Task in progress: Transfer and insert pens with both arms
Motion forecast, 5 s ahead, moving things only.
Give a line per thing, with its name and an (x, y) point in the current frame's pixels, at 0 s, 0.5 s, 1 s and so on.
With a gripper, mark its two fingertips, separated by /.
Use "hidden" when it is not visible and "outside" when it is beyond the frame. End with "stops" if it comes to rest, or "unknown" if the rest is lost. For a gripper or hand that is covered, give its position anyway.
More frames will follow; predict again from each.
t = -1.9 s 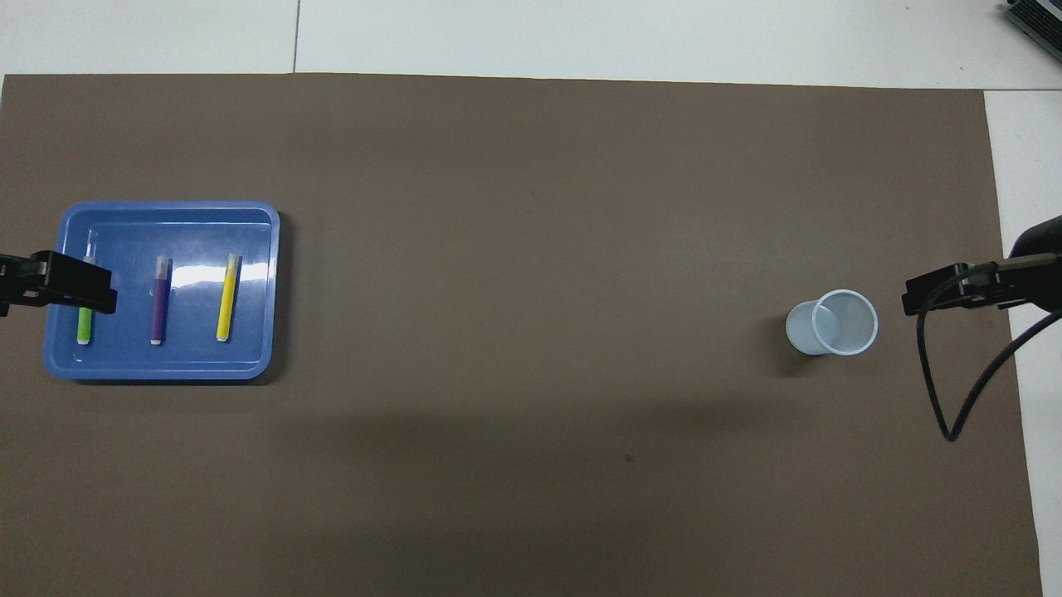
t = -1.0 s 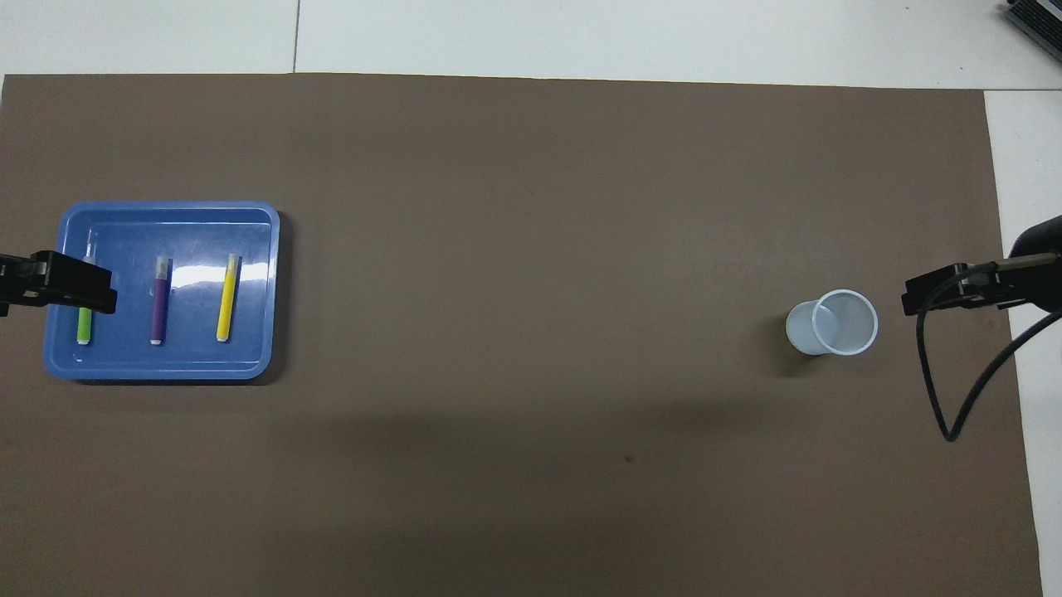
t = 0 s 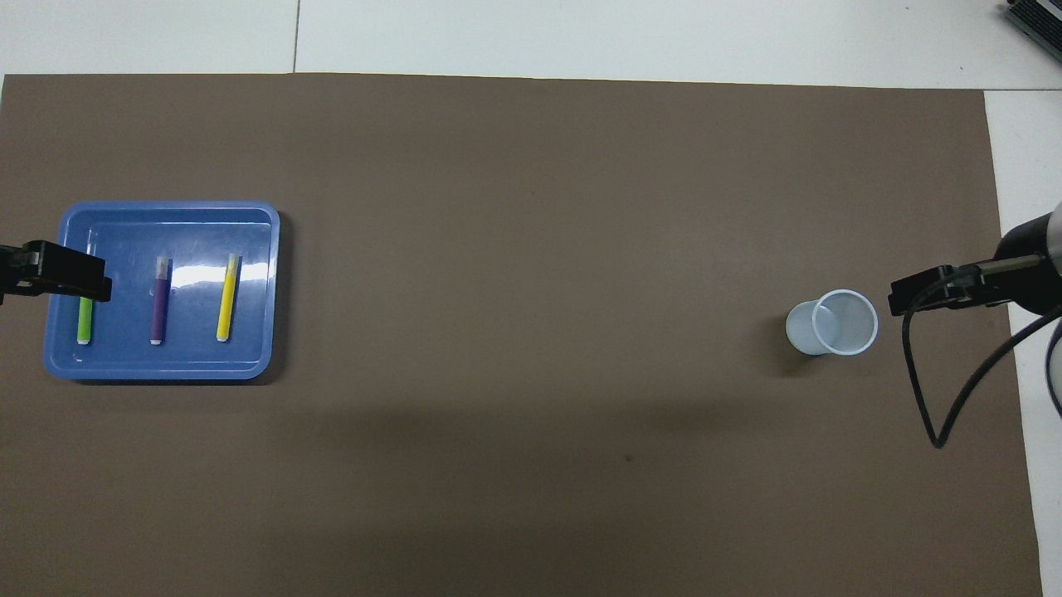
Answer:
robot's left gripper: (99, 289)/outside (107, 282)/(8, 285) (112, 274)/(21, 275) (154, 265)/(75, 265) (174, 255)/(102, 256) (203, 253)/(138, 254) (232, 254)/(172, 255) (242, 255)/(190, 257) (247, 261)/(201, 262) (241, 259)/(214, 260) (236, 258)/(226, 258)
robot's right gripper: (985, 297)/(897, 305) (964, 297)/(877, 308) (958, 298)/(871, 309) (942, 299)/(856, 312) (942, 300)/(856, 313) (924, 304)/(842, 316) (881, 333)/(804, 346) (895, 351)/(816, 366) (870, 355)/(795, 368) (841, 365)/(768, 374) (830, 366)/(758, 372)

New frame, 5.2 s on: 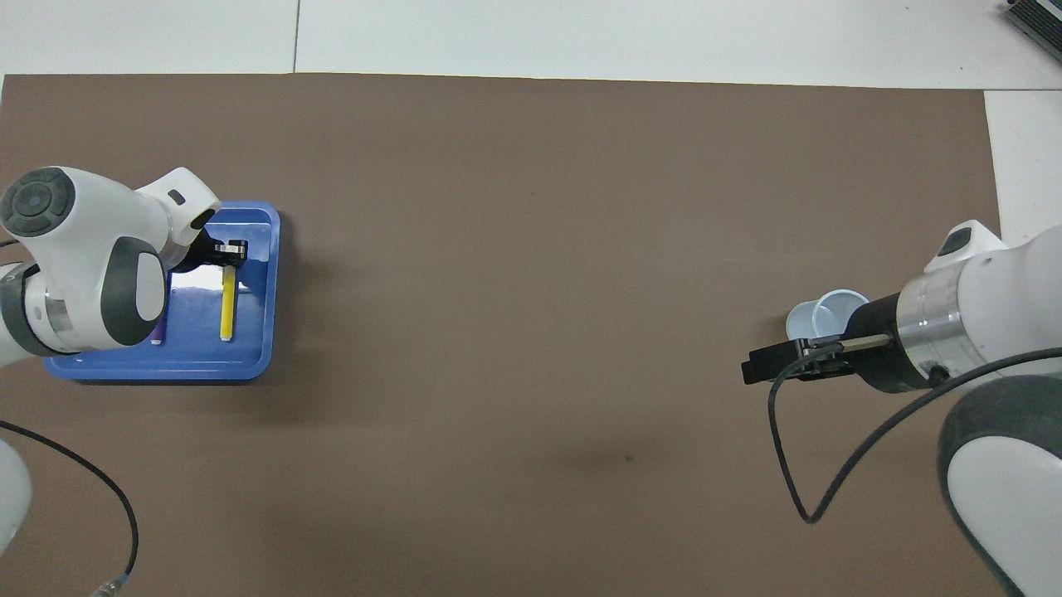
yellow pen: (229, 297) (226, 297) (216, 273) (211, 244) (214, 203) (250, 194) (293, 218) (340, 244) (395, 269) (419, 278) (418, 279)
robot's left gripper: (236, 258)/(226, 258) (233, 258)/(223, 259) (217, 233)/(207, 236) (195, 205)/(186, 211) (182, 165)/(175, 177) (189, 157)/(186, 172) (247, 203)/(244, 217) (287, 231)/(286, 247) (336, 256)/(335, 272) (357, 266)/(357, 281) (356, 266)/(356, 281)
robot's right gripper: (819, 369)/(748, 373) (797, 370)/(724, 372) (797, 370)/(724, 372) (775, 365)/(703, 366) (726, 357)/(662, 336) (678, 337)/(629, 287) (622, 315)/(587, 248) (546, 332)/(510, 264) (511, 318)/(483, 245) (476, 325)/(448, 258) (471, 316)/(448, 263)

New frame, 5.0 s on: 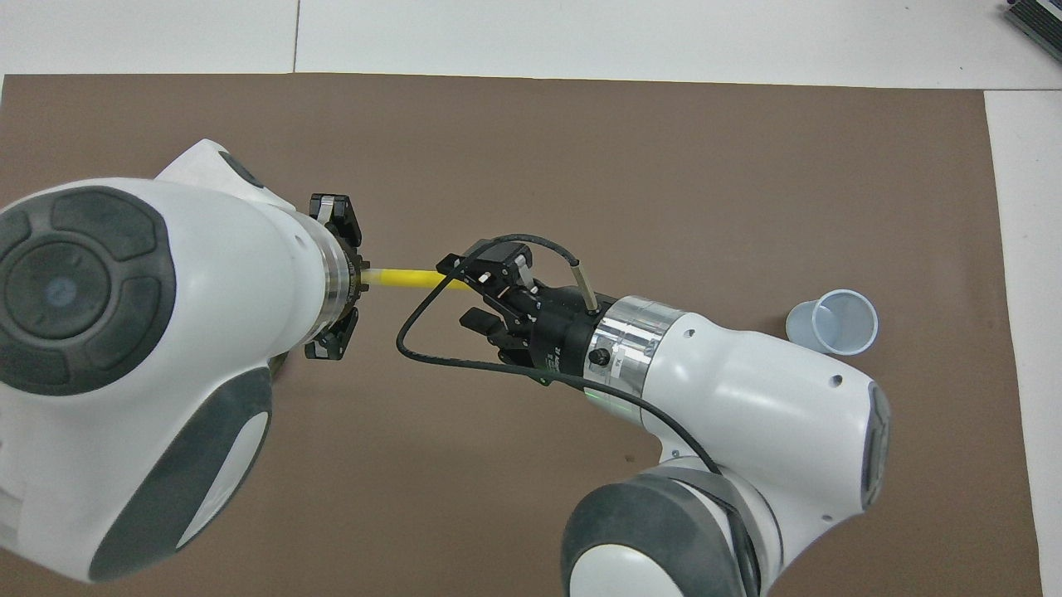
yellow pen: (418, 279) (412, 282) (413, 284) (415, 284) (416, 283) (417, 284) (449, 303) (541, 336) (681, 357) (797, 347) (861, 322)
robot's left gripper: (356, 266)/(356, 281) (351, 268)/(350, 284) (351, 270)/(351, 286) (352, 274)/(352, 290) (352, 275)/(352, 291) (356, 249)/(351, 325) (348, 246)/(341, 323) (294, 249)/(258, 314) (219, 279)/(168, 315) (154, 315)/(99, 331) (143, 319)/(91, 327)
robot's right gripper: (470, 315)/(448, 264) (465, 308)/(448, 269) (461, 302)/(449, 274) (456, 289)/(450, 273) (456, 289)/(450, 273) (456, 289)/(450, 275) (469, 306)/(460, 296) (563, 329)/(551, 325) (685, 341)/(673, 345) (818, 319)/(807, 328) (859, 298)/(850, 309)

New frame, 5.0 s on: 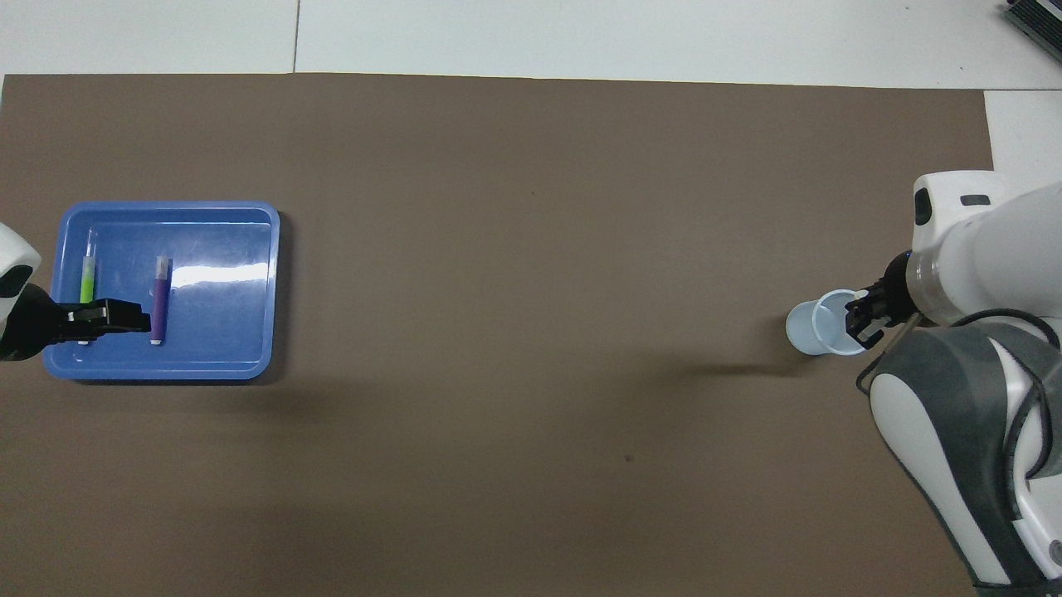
yellow pen: (863, 322) (846, 320) (838, 318) (828, 320) (828, 320) (828, 320) (828, 320) hidden hidden hidden hidden
purple pen: (159, 300) (159, 300) (159, 300) (159, 300) (159, 300) (159, 300) (163, 300) (164, 296) (158, 281) (156, 268) (161, 266)
robot's left gripper: (142, 320)/(91, 329) (156, 299)/(110, 304) (164, 288)/(119, 292) (170, 283)/(128, 285) (180, 276)/(138, 278) (181, 271)/(145, 273) (172, 271)/(157, 272) (170, 268)/(160, 268) (159, 249)/(149, 250) (151, 234)/(141, 238) (147, 225)/(138, 234)
robot's right gripper: (863, 298)/(853, 309) (853, 295)/(844, 305) (848, 298)/(838, 309) (871, 288)/(831, 333) (887, 276)/(839, 331) (860, 281)/(811, 333) (844, 292)/(789, 335) (820, 317)/(764, 349) (788, 328)/(724, 341) (757, 342)/(691, 338) (713, 349)/(651, 334)

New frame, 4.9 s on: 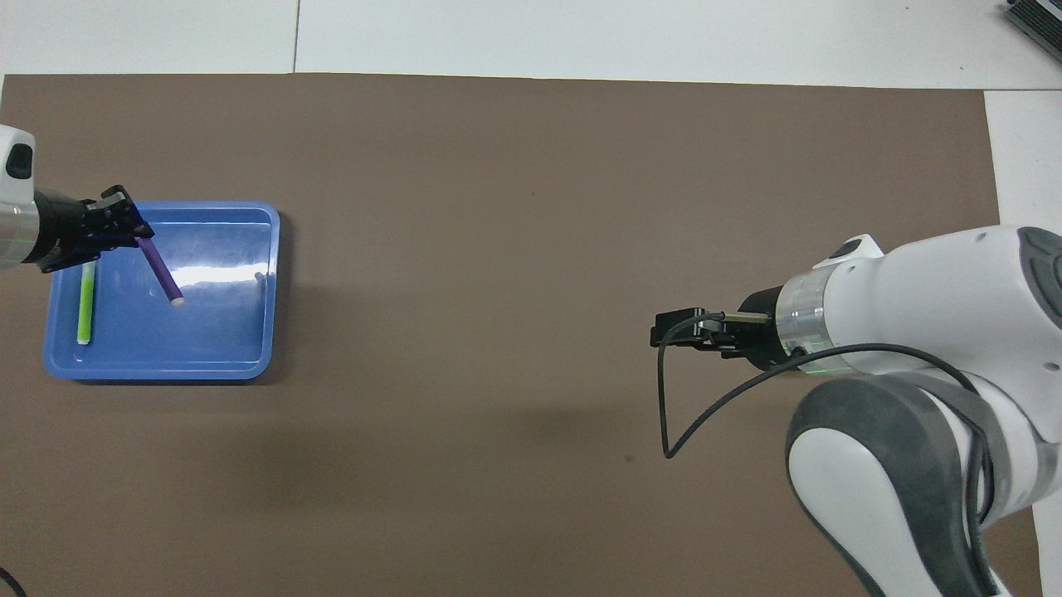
purple pen: (158, 265) (173, 267) (223, 277) (284, 289) (339, 304) (373, 316) (386, 321) (393, 324) stops
robot's left gripper: (144, 228)/(135, 235) (149, 233)/(141, 244) (191, 245)/(185, 259) (247, 271)/(245, 287) (291, 290)/(292, 306) (327, 307)/(329, 324) (335, 312)/(337, 328) (342, 316)/(343, 332) stops
robot's right gripper: (722, 349)/(657, 338) (707, 345)/(646, 323) (661, 347)/(602, 319) (617, 339)/(569, 293) (560, 332)/(525, 268) (496, 355)/(464, 287) (456, 364)/(426, 307) (449, 348)/(427, 304) (447, 338)/(431, 305) stops

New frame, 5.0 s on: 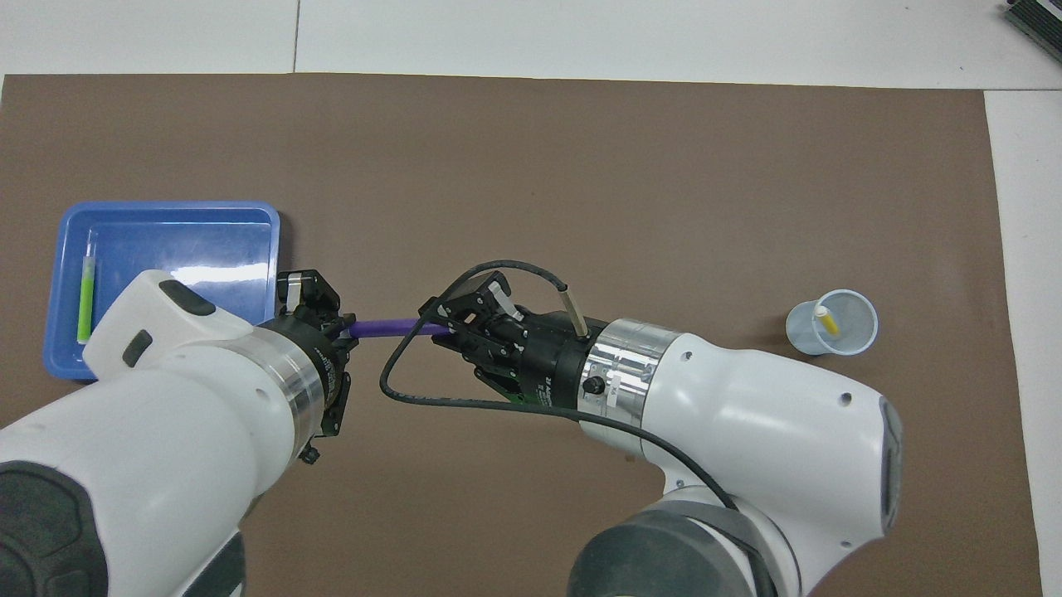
purple pen: (398, 327) (397, 325) (397, 325) (395, 332) (485, 352) (666, 371) (826, 336) (852, 324) (835, 327) (825, 327) (825, 327)
robot's left gripper: (343, 319)/(346, 335) (343, 318)/(346, 335) (343, 318)/(346, 335) (340, 288)/(352, 361) (330, 274)/(326, 366) (244, 257)/(207, 337) (142, 281)/(83, 338) (105, 304)/(39, 340) (117, 299)/(51, 316) (122, 287)/(58, 295) (119, 278)/(58, 279)
robot's right gripper: (442, 331)/(430, 307) (439, 324)/(432, 310) (439, 324)/(432, 310) (439, 325)/(432, 311) (526, 333)/(515, 325) (683, 344)/(670, 347) (826, 307)/(816, 318) (854, 293)/(846, 304) (853, 291)/(838, 313) (899, 269)/(854, 330) (916, 292)/(862, 358)

